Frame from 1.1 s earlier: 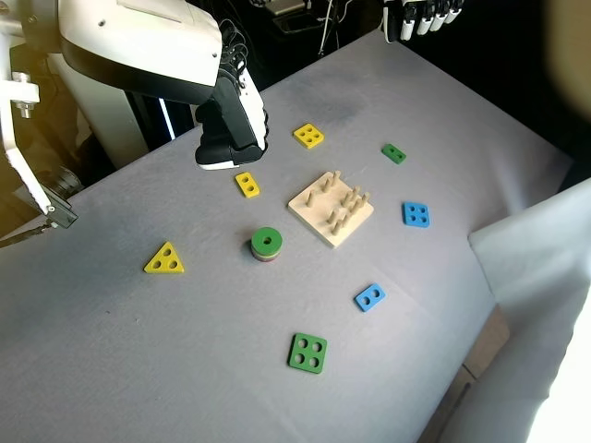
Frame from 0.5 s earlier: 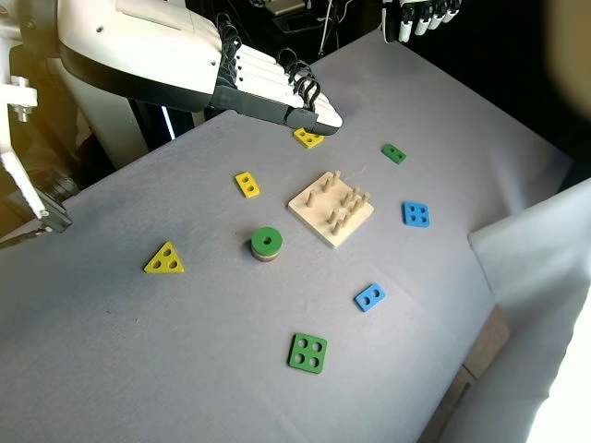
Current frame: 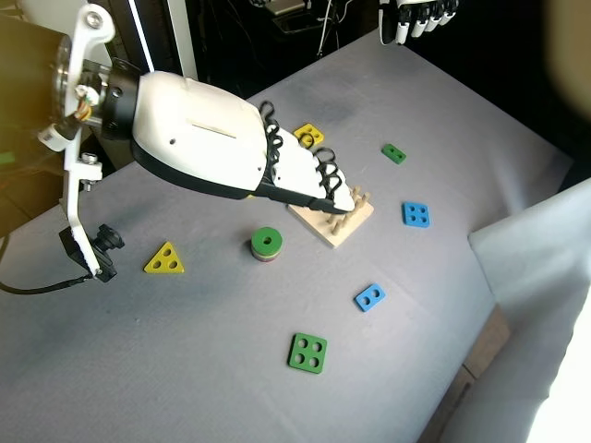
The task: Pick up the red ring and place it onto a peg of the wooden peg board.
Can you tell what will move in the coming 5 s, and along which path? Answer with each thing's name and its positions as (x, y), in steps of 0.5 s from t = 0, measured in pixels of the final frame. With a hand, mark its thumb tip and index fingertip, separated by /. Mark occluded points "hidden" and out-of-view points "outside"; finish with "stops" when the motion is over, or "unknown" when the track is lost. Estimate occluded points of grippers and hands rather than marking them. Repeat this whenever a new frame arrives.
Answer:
left robot hand: (261, 162)/(335, 177) (284, 180)/(345, 192) (281, 209)/(331, 214) (270, 225)/(314, 227) (261, 230)/(303, 233) (257, 234)/(295, 237) (253, 236)/(290, 240) (251, 241)/(286, 246) stops

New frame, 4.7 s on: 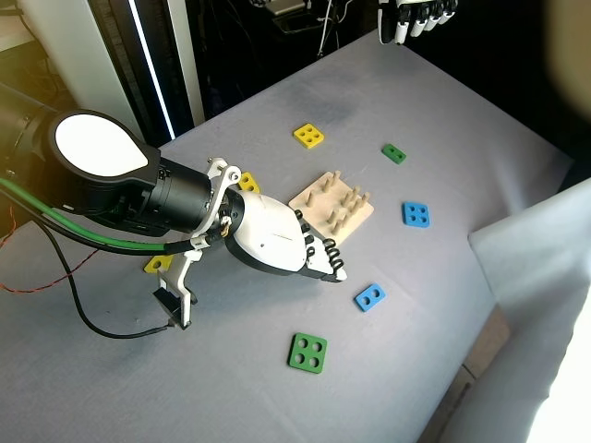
stack of coloured rings: hidden hidden hidden hidden hidden (297, 206) (313, 196) (309, 187) (310, 185) (310, 185) (311, 191)
left robot hand: (251, 241)/(283, 245) (251, 241)/(283, 245) (257, 236)/(289, 240) (262, 232)/(295, 235) (268, 227)/(301, 230) (282, 203)/(315, 204) (296, 194)/(331, 196) (294, 186)/(329, 188) (294, 184)/(329, 186) (295, 184)/(330, 185) (295, 189)/(331, 192)

